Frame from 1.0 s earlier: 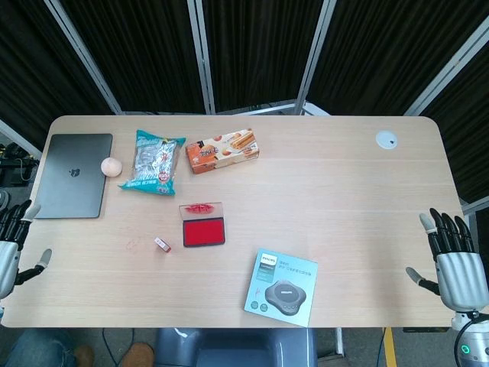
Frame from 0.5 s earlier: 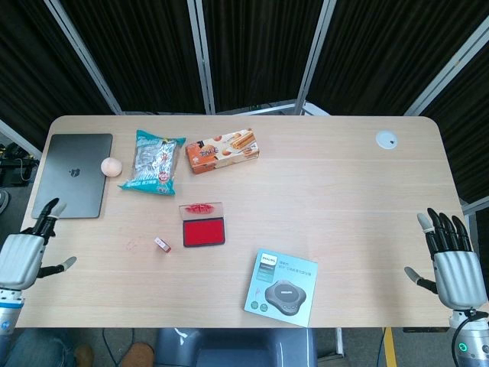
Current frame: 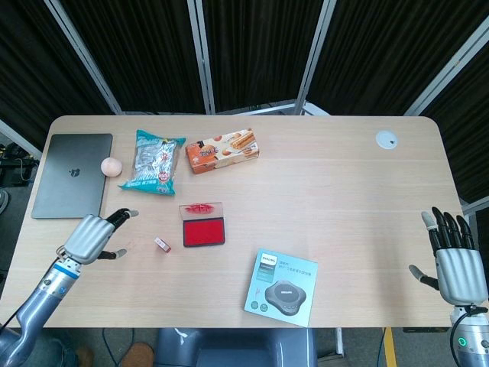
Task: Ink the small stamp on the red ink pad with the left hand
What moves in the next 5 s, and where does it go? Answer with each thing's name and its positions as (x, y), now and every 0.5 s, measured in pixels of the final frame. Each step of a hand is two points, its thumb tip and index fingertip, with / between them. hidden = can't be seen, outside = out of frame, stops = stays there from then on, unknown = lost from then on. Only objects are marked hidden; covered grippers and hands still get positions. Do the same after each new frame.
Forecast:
small red and white stamp: (163, 245) (163, 245) (163, 245) (164, 245) (169, 241) (182, 234) (196, 229) (198, 231) (199, 233) (199, 233) (196, 228)
left robot hand: (125, 251)/(137, 213) (149, 251)/(161, 229) (159, 250)/(169, 236) (162, 248)/(169, 239) (167, 244)/(173, 235) (180, 237)/(185, 228) (197, 234)/(201, 223) (199, 236)/(202, 226) (202, 237)/(204, 227) (202, 237)/(204, 227) (199, 232)/(200, 222)
right robot hand: (410, 266)/(424, 213) (421, 266)/(436, 213) (424, 265)/(440, 211) (425, 265)/(441, 211) (426, 264)/(443, 211) (427, 264)/(446, 210) (430, 264)/(450, 210) stops

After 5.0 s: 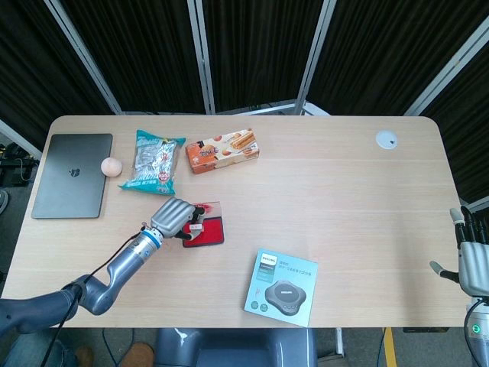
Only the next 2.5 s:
small red and white stamp: (196, 228) (173, 235) (168, 239) stops
left robot hand: (199, 232)/(200, 222) (173, 239)/(175, 229) (168, 242)/(170, 232) (167, 243)/(171, 232) (162, 238)/(169, 222) (156, 232)/(164, 211)

